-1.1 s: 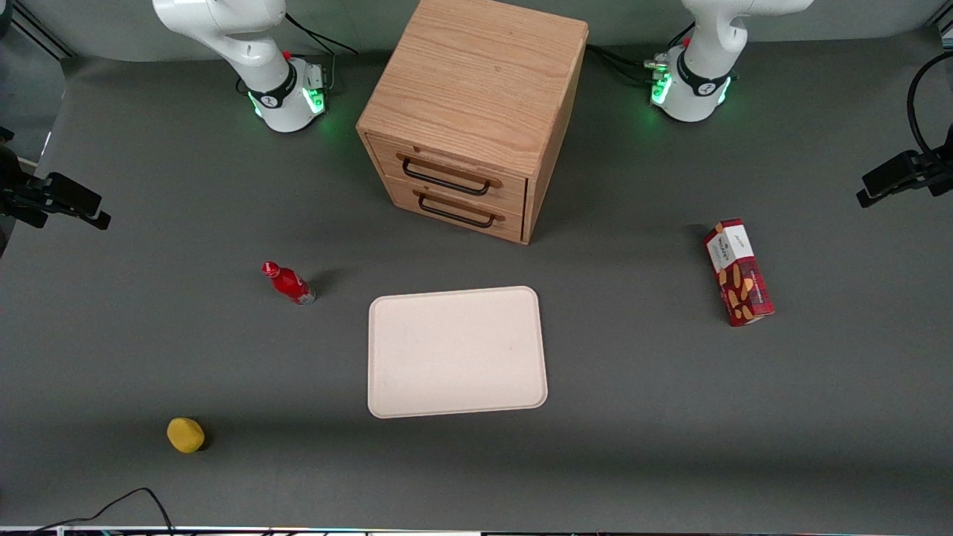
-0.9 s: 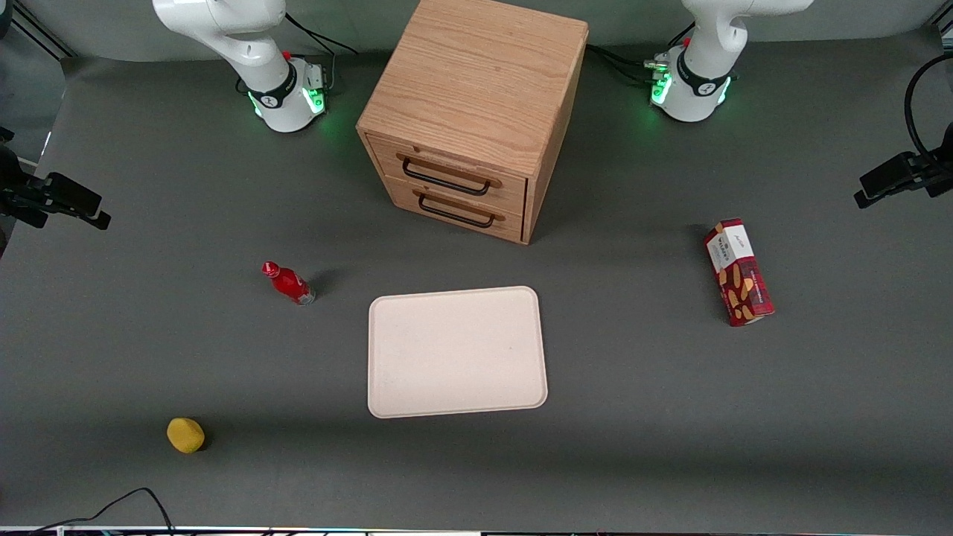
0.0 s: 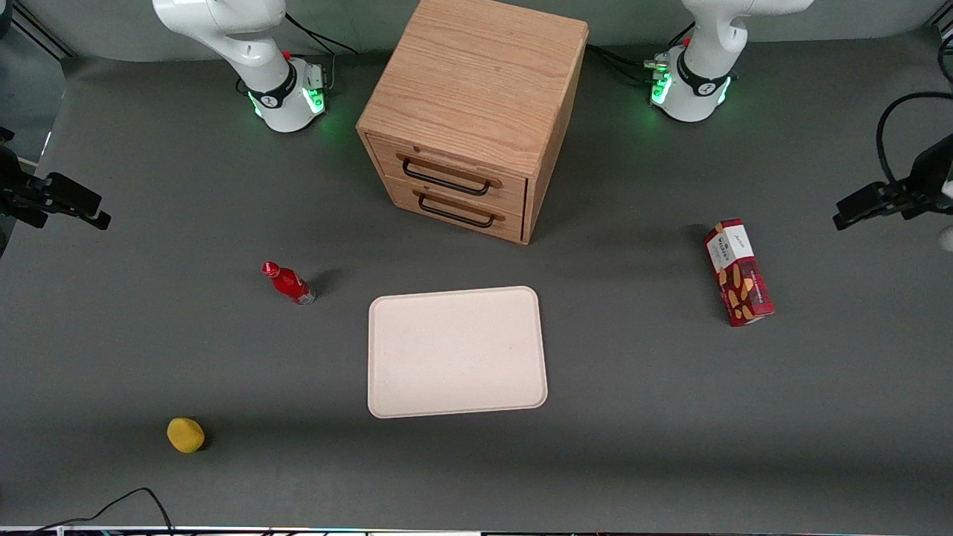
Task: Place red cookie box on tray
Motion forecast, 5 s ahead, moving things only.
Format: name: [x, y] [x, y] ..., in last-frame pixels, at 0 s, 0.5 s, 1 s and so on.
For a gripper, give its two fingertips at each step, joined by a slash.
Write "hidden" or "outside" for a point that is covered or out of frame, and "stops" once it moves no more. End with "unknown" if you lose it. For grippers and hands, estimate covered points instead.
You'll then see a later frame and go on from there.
red cookie box: [739, 272] [739, 272] [739, 272] [739, 272] [739, 272] [738, 273] [743, 261] [749, 220] [738, 177] [623, 210] [529, 270]
gripper: [840, 223]/[902, 213] [804, 259]/[856, 249] [762, 275]/[807, 265] [740, 289]/[780, 280] [726, 294]/[764, 284] [734, 293]/[750, 289] [742, 286]/[752, 283] [777, 227]/[789, 224] [756, 196]/[769, 192] [632, 235]/[644, 230] [526, 299]/[536, 294]

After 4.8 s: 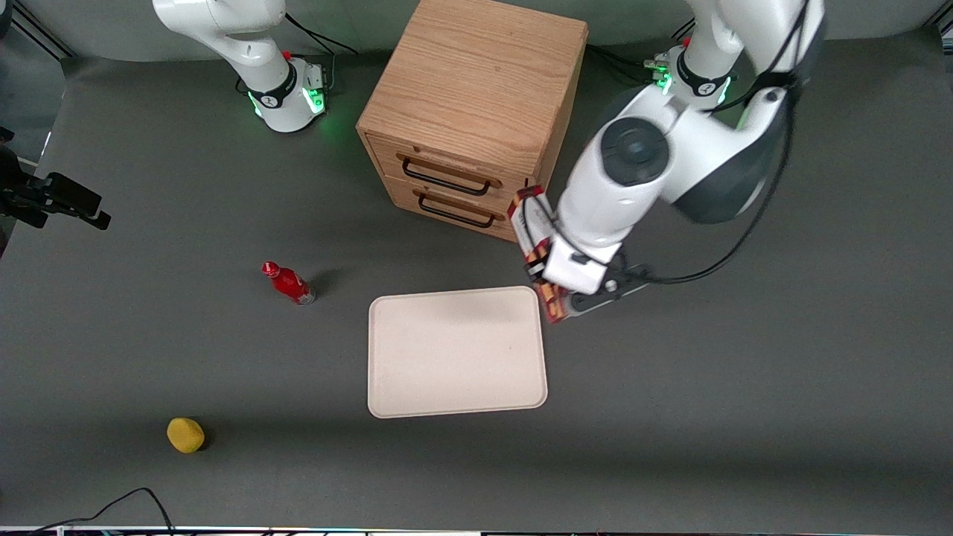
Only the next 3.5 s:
red cookie box: [542, 255] [506, 295] [506, 315] [507, 328] stops
gripper: [551, 280]/[561, 275] [507, 319]/[517, 314] [515, 344]/[524, 340] [510, 346]/[519, 342] [499, 345]/[522, 335] [487, 353]/[526, 336] [525, 335]/[573, 323] [610, 302]/[670, 301]

